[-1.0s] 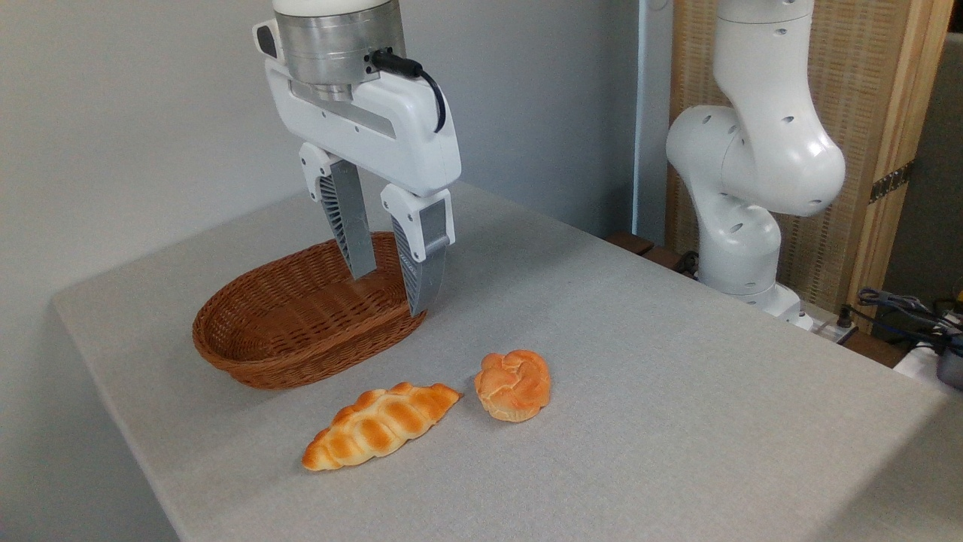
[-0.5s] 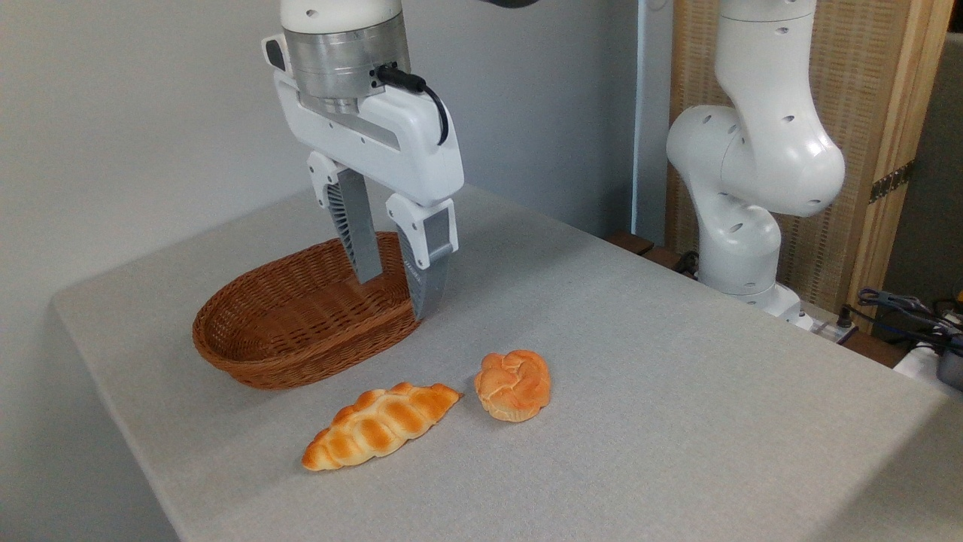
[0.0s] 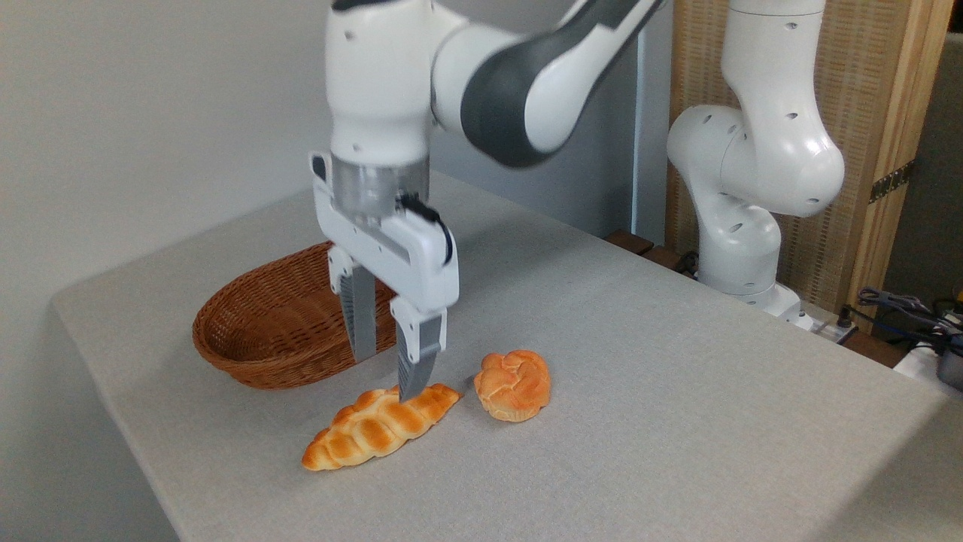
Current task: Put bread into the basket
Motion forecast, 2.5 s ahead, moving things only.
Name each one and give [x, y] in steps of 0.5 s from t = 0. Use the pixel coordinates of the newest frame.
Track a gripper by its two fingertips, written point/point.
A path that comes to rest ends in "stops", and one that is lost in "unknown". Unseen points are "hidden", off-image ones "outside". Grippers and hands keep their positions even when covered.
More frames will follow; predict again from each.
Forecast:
long braided bread: [379, 425] [379, 425] [369, 415] [352, 386] [336, 357] [321, 328]
robot gripper: [366, 357]/[409, 399] [381, 397]/[420, 435] [376, 394]/[406, 423] [357, 361]/[381, 386] [331, 317]/[356, 347] [305, 274]/[332, 307]

